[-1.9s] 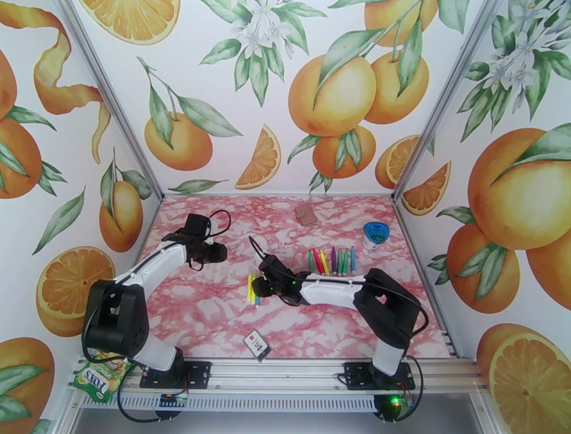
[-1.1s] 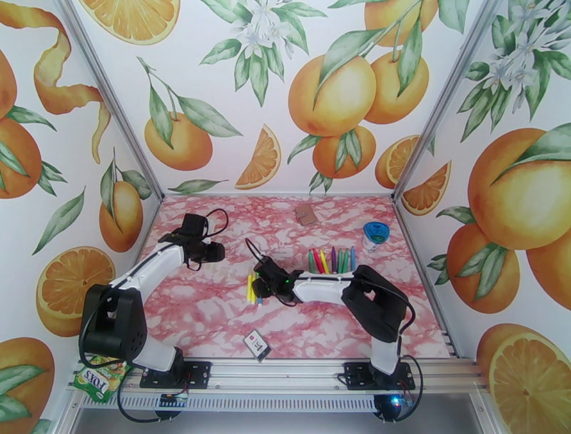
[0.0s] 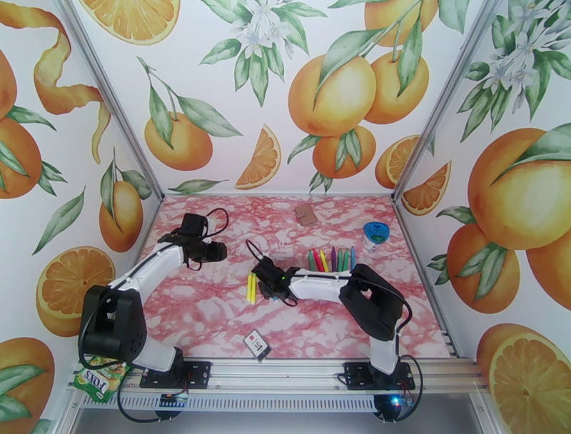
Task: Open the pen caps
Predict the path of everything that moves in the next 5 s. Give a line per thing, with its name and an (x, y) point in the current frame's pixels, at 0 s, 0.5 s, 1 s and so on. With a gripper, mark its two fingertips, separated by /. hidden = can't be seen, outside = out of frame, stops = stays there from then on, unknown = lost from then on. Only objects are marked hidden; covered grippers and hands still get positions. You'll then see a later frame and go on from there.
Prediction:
blue pen: (270, 288) (272, 287) (279, 277) (275, 270) (274, 267) (274, 267) stops
left gripper: (225, 257)/(225, 250) (227, 254)/(227, 247) (236, 250)/(236, 243) (255, 250)/(255, 242) (267, 251)/(267, 244) (273, 252)/(273, 245) (274, 252)/(274, 245) (274, 252)/(274, 245) (275, 250)/(275, 243) (275, 248)/(275, 244) (273, 244)/(273, 240)
right gripper: (269, 296)/(273, 294) (270, 296)/(275, 294) (279, 286)/(284, 284) (277, 281)/(282, 279) (276, 278)/(280, 276) (276, 278)/(280, 276) (276, 277)/(280, 275) stops

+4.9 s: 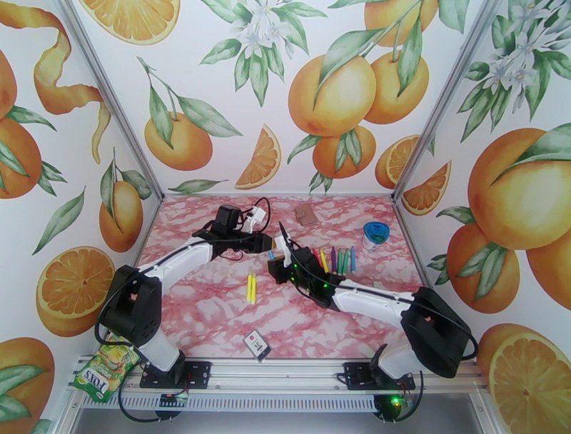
blue pen: (274, 262) (277, 265) (280, 269) (283, 271) (291, 266) (296, 262) (300, 260) (302, 260) stops
left gripper: (275, 246)/(275, 242) (267, 236)/(267, 233) (259, 226)/(258, 223) (252, 222)/(251, 219) (247, 238)/(247, 236) (245, 253)/(245, 250) (244, 264)/(246, 263) (244, 271)/(246, 270) (244, 274)/(245, 273) stops
right gripper: (274, 272)/(278, 271) (277, 276)/(282, 273) (281, 279)/(285, 276) (285, 280)/(290, 278) (292, 277)/(296, 275) (296, 274)/(301, 272) (299, 272)/(304, 271) (301, 271)/(306, 271) stops

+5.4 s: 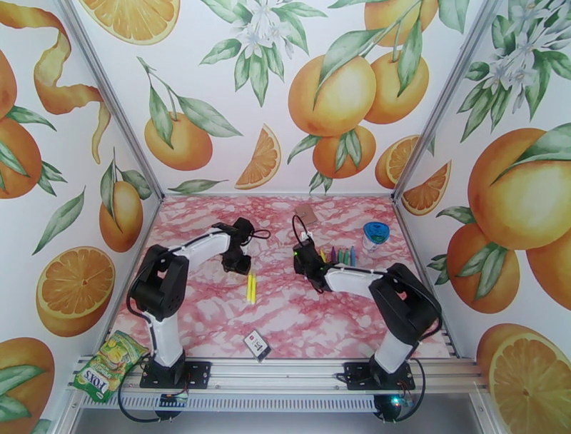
yellow pen: (253, 289) (253, 289) (253, 289) (253, 289) (253, 289) (257, 289) (264, 288) (267, 287) (268, 287) (270, 285) (273, 276)
left gripper: (243, 274)/(248, 271) (240, 262)/(244, 257) (235, 260)/(238, 254) (230, 258)/(231, 251) (227, 256)/(227, 249) (228, 256)/(228, 249) (228, 256)/(228, 249) (228, 256)/(228, 249) (229, 256)/(229, 249) (233, 252)/(233, 245) (248, 247)/(248, 240)
right gripper: (300, 270)/(308, 269) (280, 279)/(288, 277) (269, 283)/(277, 281) (258, 288)/(265, 286) (251, 291)/(258, 290) (254, 294)/(261, 292) (261, 295)/(268, 293) (264, 296)/(271, 294) (267, 296)/(272, 294) (270, 294)/(275, 292) (273, 287)/(278, 285)

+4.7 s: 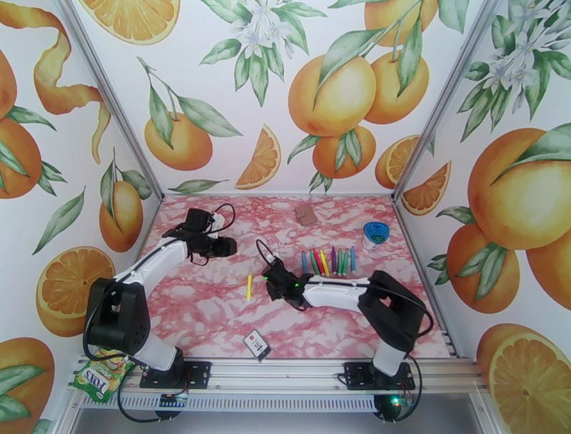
yellow pen: (272, 283) (273, 271) (272, 266) stops
left gripper: (236, 250)/(236, 243) (256, 246)/(256, 238) (265, 247)/(265, 240) (270, 251)/(270, 244) (270, 251)/(270, 244) (270, 251)/(270, 244) (269, 251)/(269, 244) (269, 249)/(269, 245) (270, 247)/(270, 244) stops
right gripper: (272, 293)/(277, 291) (274, 283)/(278, 281) (274, 279)/(278, 277) (274, 279)/(278, 277) (273, 278)/(278, 276) (272, 278)/(277, 276) stops

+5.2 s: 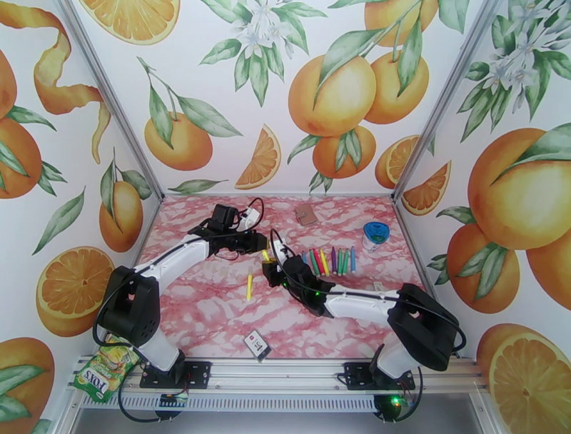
yellow pen: (269, 263) (271, 271) (274, 277) (278, 270) (283, 263) (287, 262) (290, 260) (293, 261) stops
left gripper: (269, 244)/(269, 241) (253, 229)/(253, 226) (238, 218)/(237, 215) (223, 232)/(224, 230) (210, 245)/(211, 243) (197, 252)/(199, 251) (185, 259)/(188, 258) stops
right gripper: (271, 273)/(276, 271) (274, 281)/(278, 279) (276, 287)/(281, 284) (280, 281)/(285, 279) (284, 276)/(288, 274) (286, 274)/(291, 272) (289, 271)/(294, 271) (292, 271)/(297, 271) stops

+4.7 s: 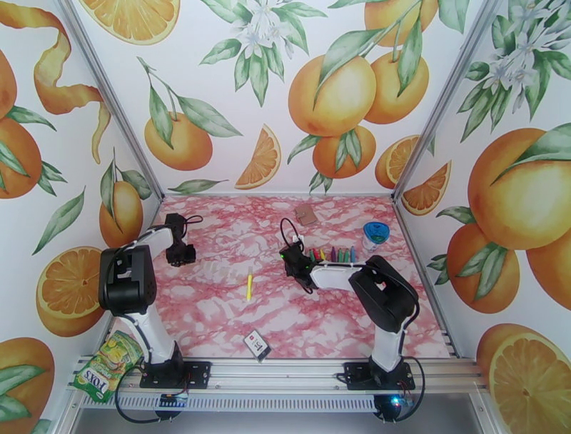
yellow pen: (250, 287) (250, 287) (250, 287) (250, 287) (250, 287) (250, 287) (252, 287) (255, 287) (256, 286) (261, 283) (267, 276)
left gripper: (183, 264)/(189, 263) (185, 262)/(191, 259) (194, 251)/(197, 246) (203, 242)/(201, 235) (205, 239)/(203, 232) (205, 239)/(203, 232) (206, 239)/(204, 232) (206, 239)/(204, 232) (208, 239)/(206, 232) (217, 236)/(215, 229) (238, 236)/(237, 229)
right gripper: (293, 271)/(301, 271) (292, 271)/(300, 270) (284, 271)/(292, 269) (262, 279)/(270, 277) (251, 286)/(258, 284) (247, 291)/(255, 290) (248, 295)/(256, 293) (252, 296)/(258, 294) (255, 296)/(260, 294) (261, 293)/(266, 291) (267, 286)/(272, 284)

